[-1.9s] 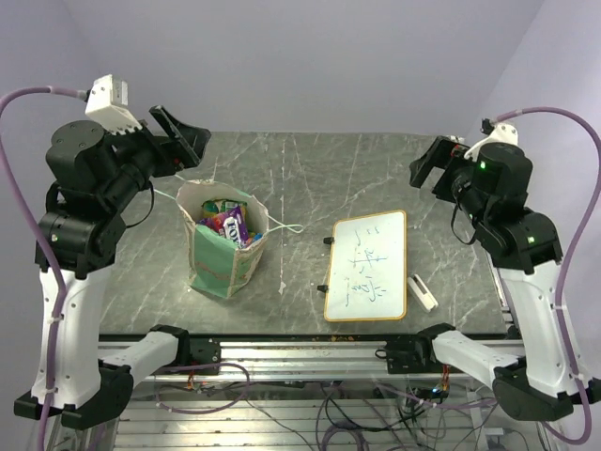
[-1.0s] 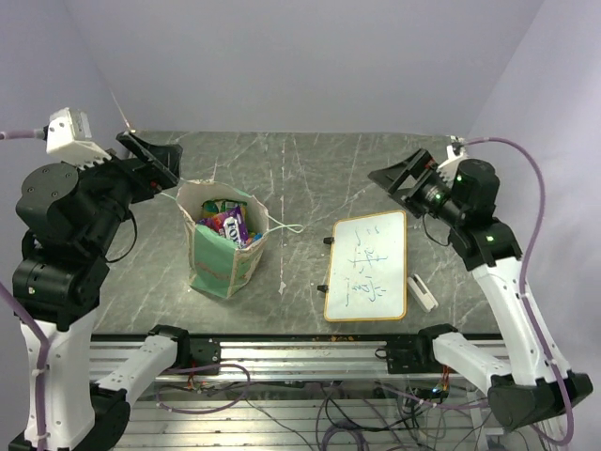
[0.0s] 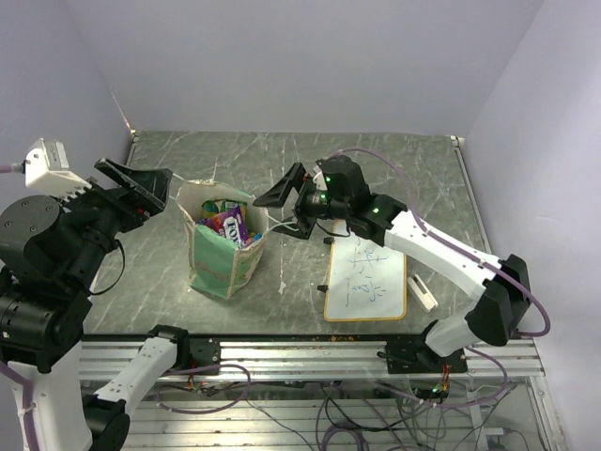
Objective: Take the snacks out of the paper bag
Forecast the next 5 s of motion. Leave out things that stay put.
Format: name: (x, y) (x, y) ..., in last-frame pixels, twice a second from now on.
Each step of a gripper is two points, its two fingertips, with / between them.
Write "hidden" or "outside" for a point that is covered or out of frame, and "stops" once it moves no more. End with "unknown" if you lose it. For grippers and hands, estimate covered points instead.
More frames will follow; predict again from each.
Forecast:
robot's left gripper: (138, 183)/(167, 168) (143, 187)/(170, 172) (150, 187)/(176, 173) (151, 198)/(174, 183) (154, 209)/(174, 194) (156, 214)/(176, 199) (154, 214)/(175, 199) (175, 205)/(196, 190) (162, 192)/(191, 171) (135, 202)/(157, 180) (162, 173)/(163, 171)
robot's right gripper: (255, 203)/(273, 227) (258, 209)/(265, 218) (250, 198)/(257, 211) (240, 190)/(248, 205) (235, 183)/(244, 199) (210, 201)/(224, 214) (207, 185)/(217, 196) (256, 177)/(258, 179) (295, 177)/(297, 178) (293, 182)/(304, 182) (277, 214)/(294, 207)

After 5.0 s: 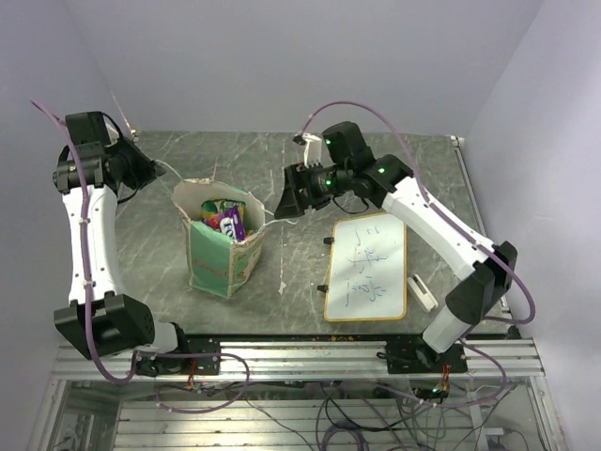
green paper bag: (220, 236) (223, 231) (223, 232) (212, 223) (214, 234) (217, 238) (217, 239) (213, 234) (209, 236) (207, 239) (211, 235)
purple candy packet: (225, 226) (228, 228) (232, 231) (223, 219) (225, 233) (229, 239) (229, 240) (227, 236) (227, 233) (220, 221) (222, 209)
small blue candy packet: (249, 235) (253, 248) (257, 254) (248, 238) (243, 264) (249, 272) (249, 272) (250, 267) (258, 261) (257, 248) (261, 231)
green snack packet: (224, 214) (230, 210) (234, 210) (221, 202) (228, 212) (233, 222) (233, 223) (228, 219) (223, 214) (217, 213) hidden
robot's left gripper: (164, 170)/(164, 170) (182, 156)/(182, 156) (191, 158)/(191, 158) (185, 139)/(185, 139) (204, 174)/(204, 174) (209, 193)/(209, 193) (210, 194)/(210, 194) (212, 194)/(212, 194) (210, 183)/(210, 183) (209, 185)/(209, 185) (203, 178)/(203, 178)
robot's right gripper: (276, 216)/(293, 209) (267, 228)/(281, 226) (278, 252)/(291, 254) (270, 238)/(271, 239) (281, 267)/(285, 268) (280, 247)/(289, 244) (248, 249)/(259, 245) (244, 245)/(256, 244) (235, 247)/(250, 245) (229, 232)/(232, 231) (232, 201)/(233, 201)

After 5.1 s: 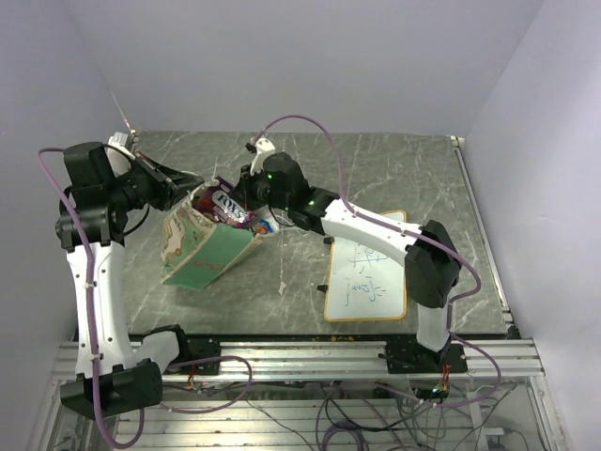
purple candy packet: (223, 206) (231, 208) (265, 194) (293, 178) (300, 178) (314, 183) (319, 183) stops
small blue candy packet: (262, 226) (264, 223) (262, 227) (260, 228) (259, 228) (259, 228) (259, 228) (259, 228) (257, 223) (256, 229) (257, 255)
green snack packet: hidden (210, 212) (214, 216) (216, 218) (217, 219) (217, 219) (217, 219) (216, 219) (222, 221) (231, 227) (231, 234)
robot's left gripper: (202, 179)/(202, 179) (196, 182)/(196, 182) (195, 185)/(195, 185) (196, 193)/(196, 193) (197, 200)/(197, 200) (196, 199)/(196, 199) (196, 201)/(196, 201) (196, 200)/(196, 200) (188, 186)/(188, 186) (173, 177)/(173, 177) (176, 166)/(176, 166)
robot's right gripper: (230, 195)/(231, 195) (229, 194)/(230, 193) (278, 170)/(279, 170) (319, 124)/(320, 124) (295, 159)/(296, 159) (337, 156)/(344, 158) (329, 166)/(347, 168) (275, 217)/(286, 219) (271, 220)/(272, 220) (256, 205)/(256, 205) (265, 243)/(265, 242)

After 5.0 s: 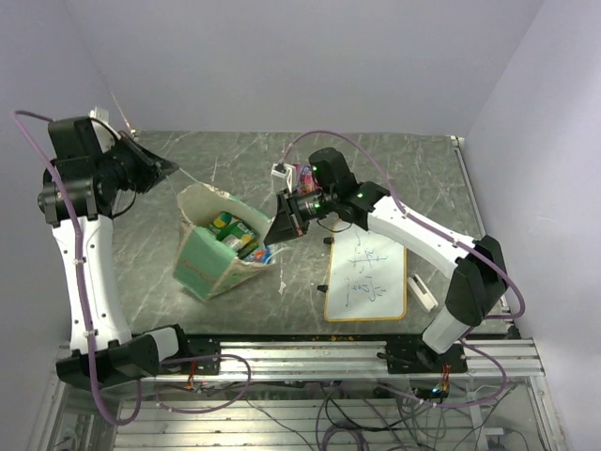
green paper bag: (221, 241) (205, 239) (205, 240) (207, 248) (208, 250) (206, 250) (206, 251) (207, 255) stops
small blue candy packet: (258, 255) (227, 266) (226, 267) (233, 274) (234, 278) (233, 279) hidden (228, 278) (236, 257) (295, 208) (361, 165)
green snack packet: (232, 234) (206, 233) (206, 235) (212, 240) (214, 244) (213, 244) (214, 244) (218, 245) stops
robot's left gripper: (176, 165)/(176, 165) (190, 180)/(190, 180) (197, 206)/(197, 206) (202, 210)/(202, 210) (206, 211)/(206, 211) (207, 215)/(207, 215) (208, 213)/(208, 213) (208, 212)/(208, 212) (205, 203)/(205, 203) stops
robot's right gripper: (264, 243)/(265, 242) (255, 266)/(256, 264) (265, 274)/(270, 266) (256, 257)/(266, 240) (242, 264)/(248, 245) (228, 285)/(235, 266) (236, 282)/(241, 268) (237, 274)/(237, 272) (248, 252)/(249, 250) (302, 212)/(304, 211) (374, 171)/(375, 171)

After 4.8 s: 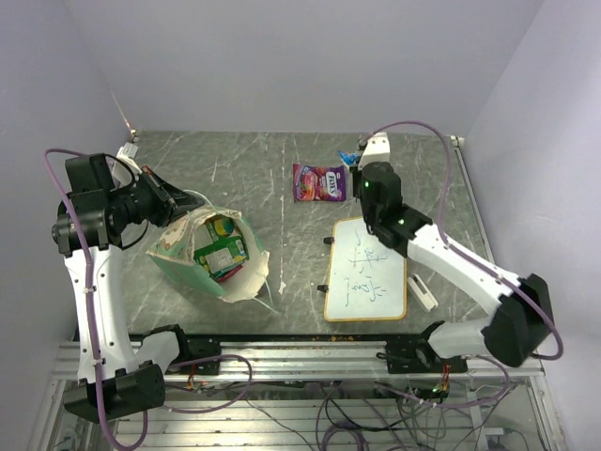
small blue candy packet: (351, 158) (382, 179) (379, 187) stops
robot's right gripper: (362, 169)/(364, 168) (389, 184)/(391, 184) (382, 182)/(389, 183) (366, 160)/(384, 163) (262, 250)/(273, 236) (230, 274)/(227, 256) (229, 277)/(222, 259) (222, 271)/(216, 255) (219, 266)/(213, 250) (214, 258)/(212, 253) (218, 251)/(217, 247)

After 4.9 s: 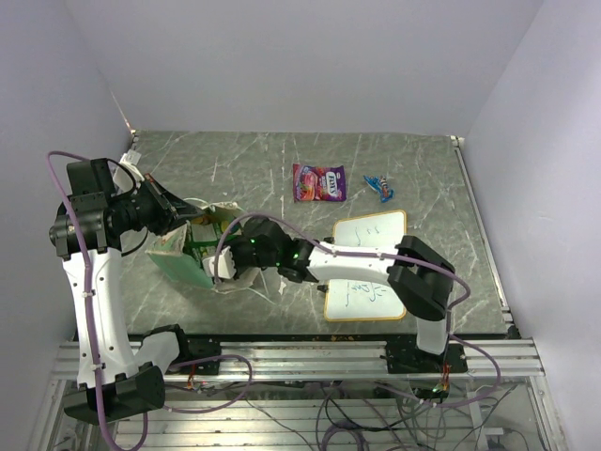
green snack packet: (214, 242) (225, 245) (265, 248) (302, 211) (323, 186) (320, 183) stops
robot's right gripper: (217, 251)/(216, 247) (233, 251)/(232, 246) (281, 249)/(280, 244) (327, 197)/(326, 193) (322, 188)/(322, 184) (319, 183)/(319, 179) (319, 192)/(319, 188) (321, 197)/(321, 175) (276, 255)/(276, 227) (228, 267)/(221, 240) (225, 269)/(215, 253)

